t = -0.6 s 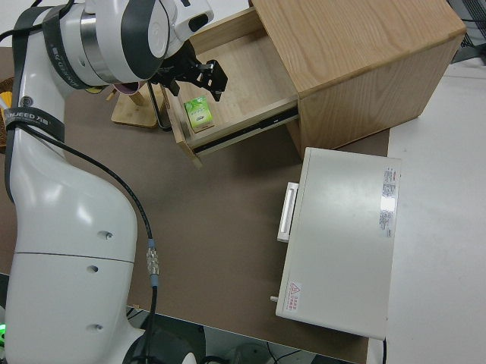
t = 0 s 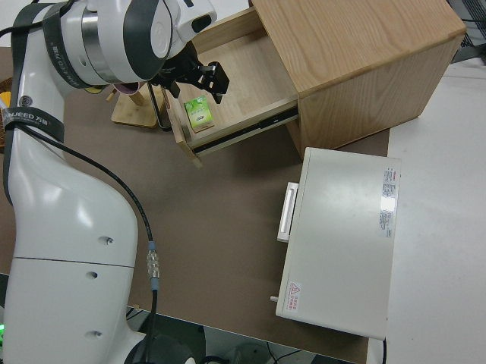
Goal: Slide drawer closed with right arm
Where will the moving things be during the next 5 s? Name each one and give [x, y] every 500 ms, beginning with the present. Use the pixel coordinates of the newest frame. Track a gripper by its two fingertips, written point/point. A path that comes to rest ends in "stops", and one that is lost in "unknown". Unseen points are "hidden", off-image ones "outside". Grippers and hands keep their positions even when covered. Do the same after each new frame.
wooden drawer with black handle: [224, 88] [224, 88] [224, 88] [224, 88] [224, 88] [224, 88] [224, 88] [224, 88] [226, 87] [238, 82] [249, 77]
small green box: [199, 113] [199, 113] [199, 113] [199, 113] [199, 113] [199, 113] [199, 113] [199, 113] [201, 112] [213, 107] [226, 103]
black robot gripper: [176, 97]/[218, 103] [182, 99]/[211, 103] [188, 101]/[204, 103] [190, 102]/[194, 103] [142, 99]/[146, 100] [120, 114]/[124, 112] [103, 126]/[107, 123] [120, 131]/[125, 127] [138, 133]/[143, 130] [160, 126]/[164, 123] [182, 119]/[186, 116]

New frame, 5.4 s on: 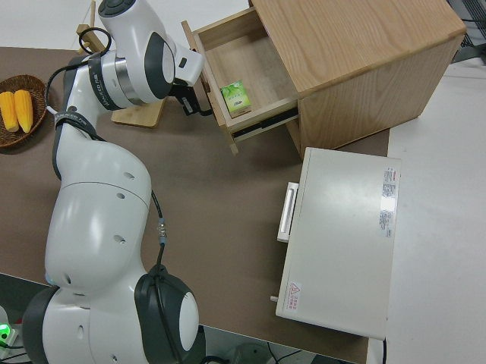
wooden drawer with black handle: [259, 74] [288, 62] [307, 55] [320, 49] [324, 47] [326, 46] stops
small green box: [236, 99] [265, 87] hidden hidden hidden hidden hidden hidden hidden hidden hidden
black robot gripper: [200, 114]/[204, 111] [230, 102]/[234, 99] [248, 95]/[252, 92] [261, 90]/[265, 87] [264, 89]/[268, 86] [265, 88]/[269, 85] [266, 87]/[270, 84] [228, 95]/[232, 91] [202, 101]/[211, 98] [186, 104]/[203, 103] [170, 107]/[194, 109]

